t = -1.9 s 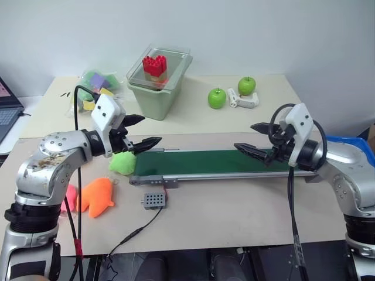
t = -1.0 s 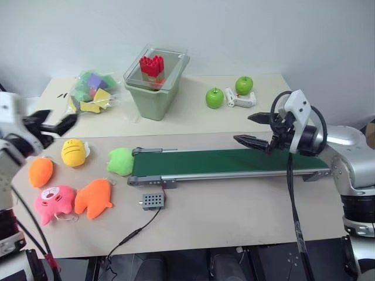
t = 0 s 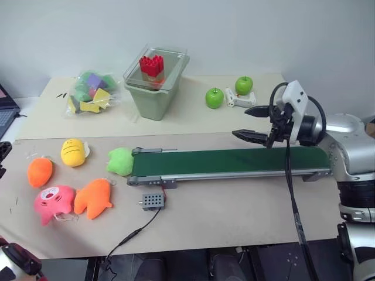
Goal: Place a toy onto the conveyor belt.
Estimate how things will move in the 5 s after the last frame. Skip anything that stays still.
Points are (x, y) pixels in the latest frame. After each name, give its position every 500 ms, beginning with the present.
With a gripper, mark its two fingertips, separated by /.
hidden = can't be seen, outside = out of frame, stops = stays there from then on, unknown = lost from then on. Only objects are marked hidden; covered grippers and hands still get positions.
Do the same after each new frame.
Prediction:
orange carrot plush toy: (41, 172) (39, 173) (40, 172) (38, 172) (40, 170) (40, 170) (42, 169) (45, 168) (40, 168) (36, 167) (49, 134)
pink plush toy: (55, 201) (52, 203) (53, 202) (50, 204) (50, 204) (52, 204) (55, 202) (62, 198) stops
left gripper: (10, 143)/(6, 170) (6, 171)/(9, 193) (16, 174)/(21, 194) (28, 163)/(32, 183) (24, 160)/(31, 180) (26, 166)/(33, 185) (27, 171)/(35, 190) (38, 164)/(45, 183) (35, 169)/(41, 179) (32, 173)/(38, 174) (44, 142)/(46, 144)
right gripper: (244, 112)/(232, 132) (245, 102)/(232, 125) (248, 93)/(235, 118) (257, 87)/(243, 113) (264, 84)/(248, 110) (268, 81)/(252, 108) (271, 80)/(255, 107) (278, 81)/(260, 108) (277, 80)/(259, 108) (275, 80)/(258, 107) (263, 98)/(250, 122)

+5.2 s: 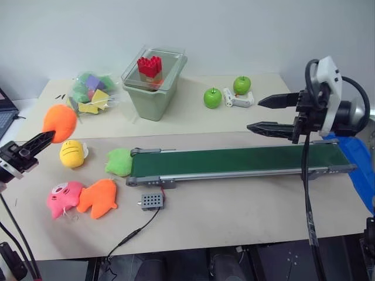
orange carrot plush toy: (60, 123) (118, 132) (167, 145) (158, 153) (152, 160) (156, 154) (180, 156) (213, 154) (246, 152) (278, 152) (311, 151)
left gripper: (53, 131)/(54, 134) (107, 135)/(108, 138) (154, 142)/(154, 146) (147, 153)/(146, 157) (141, 161)/(139, 165) (141, 148)/(139, 156) (134, 132)/(138, 152) (137, 126)/(146, 147) (141, 119)/(154, 142) (137, 110)/(154, 131) (135, 108)/(152, 128)
right gripper: (258, 104)/(247, 127) (259, 108)/(248, 131) (262, 111)/(249, 133) (265, 110)/(252, 132) (269, 110)/(255, 132) (269, 109)/(255, 131) (271, 109)/(257, 131) (271, 116)/(257, 139) (270, 124)/(257, 146) (270, 120)/(255, 142) (271, 118)/(256, 140)

